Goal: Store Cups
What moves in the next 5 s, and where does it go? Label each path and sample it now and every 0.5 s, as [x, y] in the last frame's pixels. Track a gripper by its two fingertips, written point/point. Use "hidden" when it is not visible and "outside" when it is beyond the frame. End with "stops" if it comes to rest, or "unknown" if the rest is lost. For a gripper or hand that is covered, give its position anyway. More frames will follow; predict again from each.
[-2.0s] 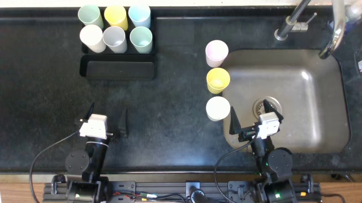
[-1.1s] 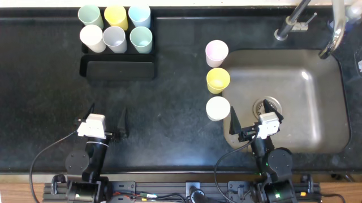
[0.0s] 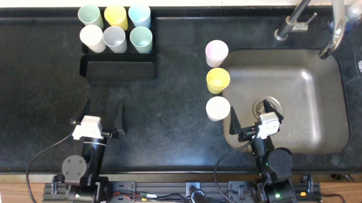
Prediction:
pink cup: [217, 54] [217, 54] [217, 54] [217, 54] [217, 54] [217, 54] [216, 53] [216, 52] [182, 23] [144, 14] [119, 32]
robot's left gripper: [90, 99]/[121, 104] [79, 42]/[118, 49] [148, 23]/[183, 23] [181, 44]/[210, 42] [194, 52]/[220, 50] [201, 49]/[213, 47] [201, 48]/[212, 47] [206, 51]/[207, 51] [193, 27]/[193, 27] [64, 24]/[65, 24] [73, 52]/[73, 52]

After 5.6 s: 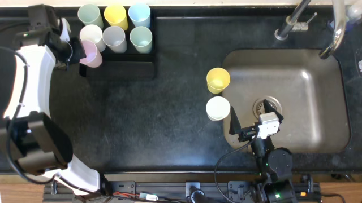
pink cup: [89, 54] [92, 60] [90, 62] [90, 62] [90, 62] [90, 62] [90, 62] hidden hidden hidden hidden
yellow cup: [218, 81] [218, 81] [218, 81] [218, 81] [218, 81] [219, 81] [215, 66] [171, 59] [117, 63] [113, 67] [113, 64]
robot's left gripper: [77, 56]/[77, 56] [79, 61]/[82, 60] [66, 33]/[99, 29] [159, 44]/[192, 43] [193, 76]/[220, 79] [203, 79]/[218, 80] [211, 75]/[211, 76] [123, 34]/[123, 34] [117, 76]/[117, 76] [113, 76]/[113, 75] [115, 74]/[115, 73]

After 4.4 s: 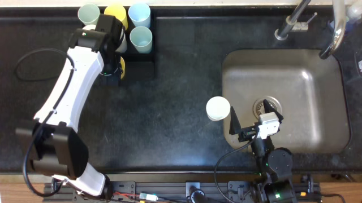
robot's left gripper: [113, 78]/[113, 78] [114, 74]/[114, 74] [114, 74]/[114, 74] [114, 74]/[114, 73] [113, 79]/[113, 67] [55, 14]/outside [41, 62]/[74, 54] [68, 99]/[100, 96] [91, 105]/[119, 105] stops

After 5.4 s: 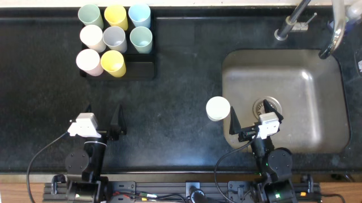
white cup: [218, 109] [218, 109] [218, 109] [218, 109] [218, 109] [218, 109] [218, 109] [218, 108] [203, 83] [160, 62] [146, 58]
robot's right gripper: [234, 108]/[265, 101] [235, 107]/[266, 101] [239, 110]/[272, 103] [251, 113]/[290, 102] [229, 113]/[261, 108] [228, 112]/[258, 108] [223, 113]/[249, 108] [228, 109]/[233, 108] [218, 94]/[218, 94] [169, 58]/[169, 58] [158, 60]/[159, 60]

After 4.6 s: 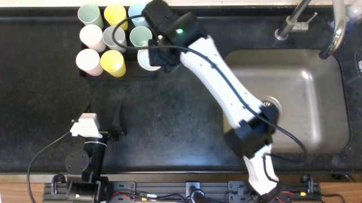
white cup: [150, 58] [145, 58] [145, 62] [146, 64] [143, 63] stops
robot's right gripper: [164, 60]/[165, 60] [158, 61]/[158, 61] [157, 66]/[158, 66] [158, 67]/[159, 67] [150, 65]/[165, 65] [169, 28]/[206, 19] [243, 82]/[280, 79] [258, 96]/[292, 99] [246, 103]/[279, 100] [243, 105]/[276, 100] [243, 105]/[275, 100]

